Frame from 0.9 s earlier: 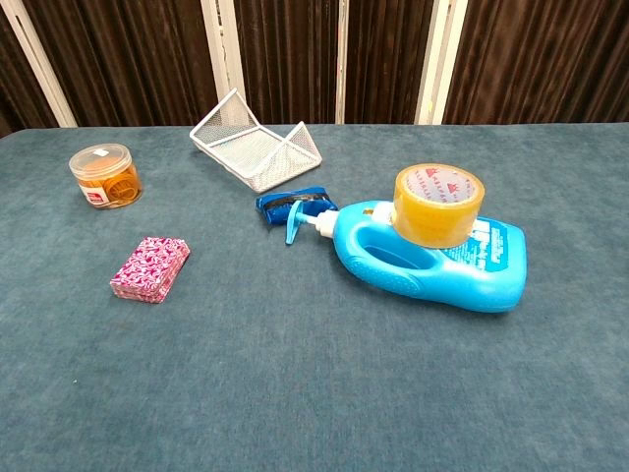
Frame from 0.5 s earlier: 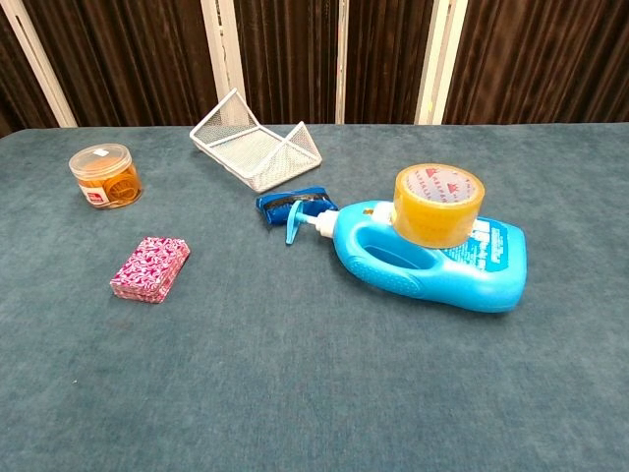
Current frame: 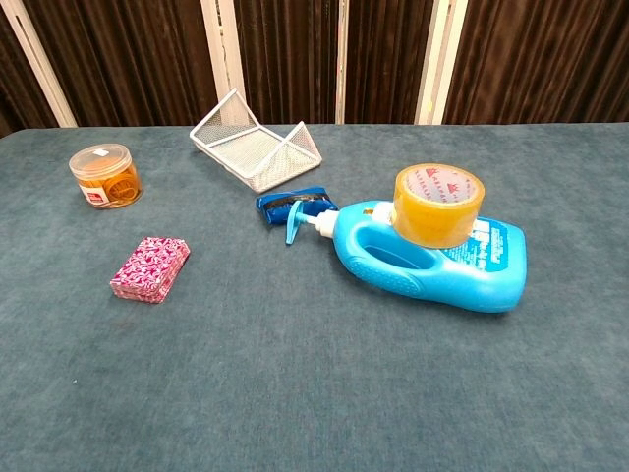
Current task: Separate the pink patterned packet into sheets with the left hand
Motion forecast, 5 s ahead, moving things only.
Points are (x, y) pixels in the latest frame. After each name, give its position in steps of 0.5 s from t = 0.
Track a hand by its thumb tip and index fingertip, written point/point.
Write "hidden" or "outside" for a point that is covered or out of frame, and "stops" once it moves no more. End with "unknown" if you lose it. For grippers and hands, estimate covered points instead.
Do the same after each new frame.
pink patterned sheet stack: (150, 265) (150, 265) (152, 265) (159, 261) (175, 257) (202, 278) (207, 299) (210, 312) (217, 310) (200, 266) (86, 316)
pink patterned sheet stack: (151, 269) (151, 269) (152, 269) (159, 265) (175, 261) (202, 282) (207, 303) (210, 315) stops
left robot hand: outside outside (94, 294)/(149, 218) (137, 290)/(177, 233) (153, 288)/(194, 227) (177, 313)/(226, 245) (180, 333)/(234, 258) (182, 346)/(236, 273) (196, 342)/(241, 278) (179, 300)/(228, 232) (56, 355)/(126, 274)

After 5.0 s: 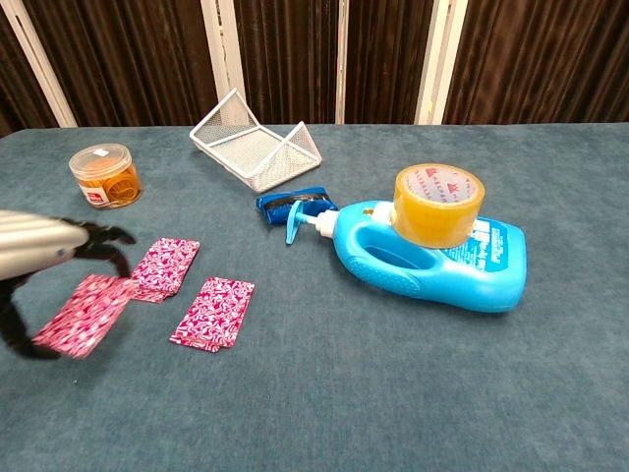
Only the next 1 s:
pink patterned sheet stack: (86, 316) (71, 343) (66, 355)
left robot hand: (56, 355)/(126, 274) (40, 382)/(115, 295) (13, 349)/(90, 265)

